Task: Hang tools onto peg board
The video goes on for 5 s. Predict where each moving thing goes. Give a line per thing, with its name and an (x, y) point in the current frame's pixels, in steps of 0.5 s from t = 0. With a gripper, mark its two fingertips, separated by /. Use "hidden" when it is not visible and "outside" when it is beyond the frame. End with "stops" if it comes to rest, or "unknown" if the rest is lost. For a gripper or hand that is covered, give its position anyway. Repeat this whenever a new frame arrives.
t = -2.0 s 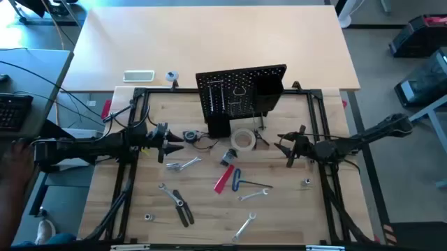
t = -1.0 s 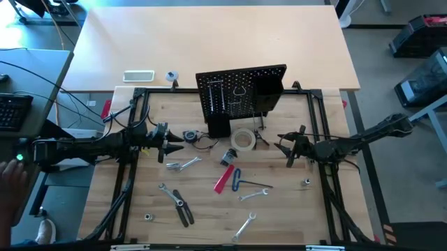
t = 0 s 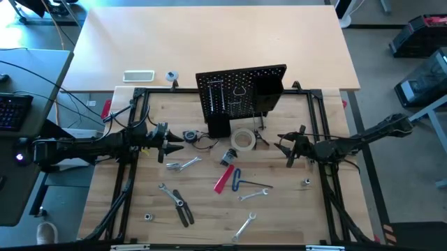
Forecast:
robot's right gripper: (274, 143)/(277, 136) (274, 143)/(277, 136) (274, 143)/(277, 136) (274, 143)/(277, 136) (274, 143)/(277, 136) (274, 143)/(277, 136) (274, 143)/(277, 136) (275, 142)/(278, 133) (273, 154)/(273, 146) (281, 146)/(279, 138) (255, 151)/(255, 142)

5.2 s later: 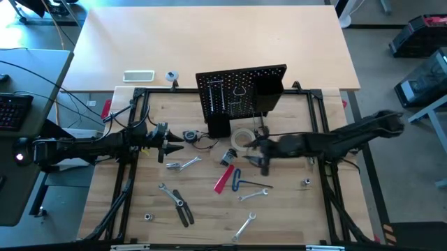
white tape roll: (243, 139) (243, 139) (243, 139) (243, 139) (243, 139) (243, 139) (244, 141) (246, 147) (254, 143) (262, 137) (264, 134)
robot's right gripper: (242, 156)/(242, 147) (236, 159)/(236, 151) (234, 160)/(235, 151) (234, 160)/(235, 151) (235, 160)/(236, 151) (239, 155)/(240, 147) (240, 155)/(241, 149) (242, 162)/(242, 158) (250, 163)/(251, 160) (257, 145)/(258, 142) (259, 140)/(260, 137)

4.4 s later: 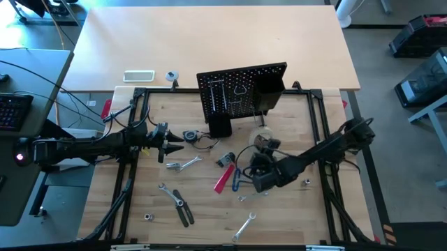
white tape roll: (261, 137) (263, 135) (265, 132) (264, 128) (261, 123) (261, 120) (262, 121) (262, 123) (263, 126) stops
robot's right gripper: (254, 149)/(256, 146) (260, 140)/(261, 137) (257, 140)/(259, 138) (254, 138)/(256, 135) (252, 132)/(253, 130) (252, 128)/(253, 125) (250, 130)/(253, 125) (249, 133)/(254, 126) (250, 138)/(255, 130) stops

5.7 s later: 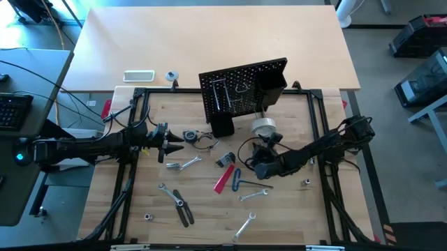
robot's right gripper: (253, 143)/(258, 135) (254, 146)/(260, 139) (255, 151)/(260, 143) (262, 141)/(264, 138) (262, 135)/(262, 135) (261, 129)/(261, 129) (261, 124)/(261, 124) (260, 124)/(260, 124) (260, 131)/(262, 128) (263, 145)/(266, 141) (273, 156)/(275, 151)

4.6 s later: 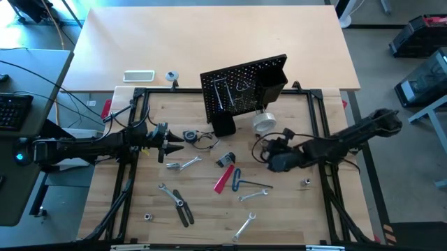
small black-handled pliers: (263, 143) (263, 143) (263, 143) (263, 143) (263, 143) (263, 143) (256, 148) (250, 162) (235, 162) (227, 157) (232, 145)
robot's left gripper: (184, 141)/(184, 147) (184, 141)/(184, 147) (184, 141)/(184, 147) (185, 140)/(184, 145) (185, 139)/(184, 145) (185, 137)/(184, 143) (185, 140)/(184, 146) (186, 139)/(185, 145) (189, 148)/(187, 154) (197, 149)/(196, 155) (214, 147)/(214, 154)
robot's right gripper: (265, 147)/(267, 143) (274, 156)/(276, 152) (276, 152)/(279, 149) (272, 143)/(275, 139) (270, 144)/(273, 141) (269, 146)/(270, 144) (264, 154)/(264, 154) (259, 164)/(259, 164) (245, 165)/(245, 165) (237, 153)/(237, 153) (244, 142)/(244, 142)

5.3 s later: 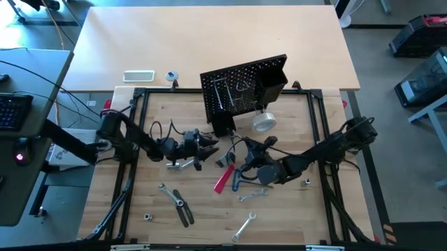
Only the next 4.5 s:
small black-handled pliers: (235, 138) (235, 132) (235, 131) (235, 131) (235, 130) (235, 130) (235, 126) (236, 123) (237, 121) (238, 119)
robot's left gripper: (219, 143)/(219, 149) (224, 138)/(225, 144) (230, 135)/(231, 142) (235, 134)/(237, 142) (237, 135)/(238, 139) (237, 136)/(238, 139) (235, 131)/(236, 133) (236, 125)/(237, 128) (237, 121)/(238, 124) (239, 120)/(240, 123)

